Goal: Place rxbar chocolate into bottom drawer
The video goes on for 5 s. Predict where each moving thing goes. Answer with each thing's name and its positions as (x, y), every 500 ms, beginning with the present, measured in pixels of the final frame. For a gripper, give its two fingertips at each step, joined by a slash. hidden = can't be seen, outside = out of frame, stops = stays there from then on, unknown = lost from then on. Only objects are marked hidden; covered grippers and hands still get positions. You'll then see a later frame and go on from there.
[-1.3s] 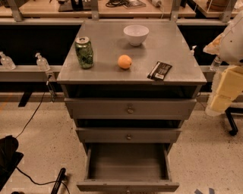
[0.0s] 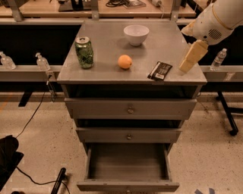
black rxbar chocolate bar: (160, 71) (160, 71) (160, 71) (160, 71) (157, 72) (158, 71) (158, 76) (158, 82) (155, 94) (149, 109) (144, 123)
robot gripper with yellow fingers: (180, 73)/(182, 31) (170, 80)/(178, 44) (165, 85)/(174, 52) (160, 86)/(167, 59) (157, 83)/(159, 65) (159, 82)/(159, 64) (159, 87)/(158, 68) (159, 94)/(157, 74) (156, 106)/(152, 86) (151, 120)/(147, 100) (146, 135)/(141, 114)

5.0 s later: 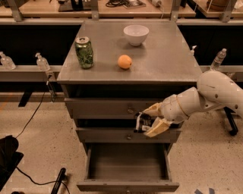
black rxbar chocolate bar: (144, 123) (141, 129) (137, 142) (133, 147) (128, 152) (119, 163) (111, 173) (106, 169) (104, 164) (106, 162) (108, 162)
robot gripper with yellow fingers: (146, 135)/(141, 114) (141, 140)/(139, 121) (136, 152)/(136, 135) (131, 156)/(132, 139) (127, 160)/(127, 144) (118, 173)/(118, 156) (109, 183)/(113, 166) (104, 179)/(108, 163) (101, 173)/(106, 158) (103, 170)/(107, 157) (106, 170)/(110, 157)

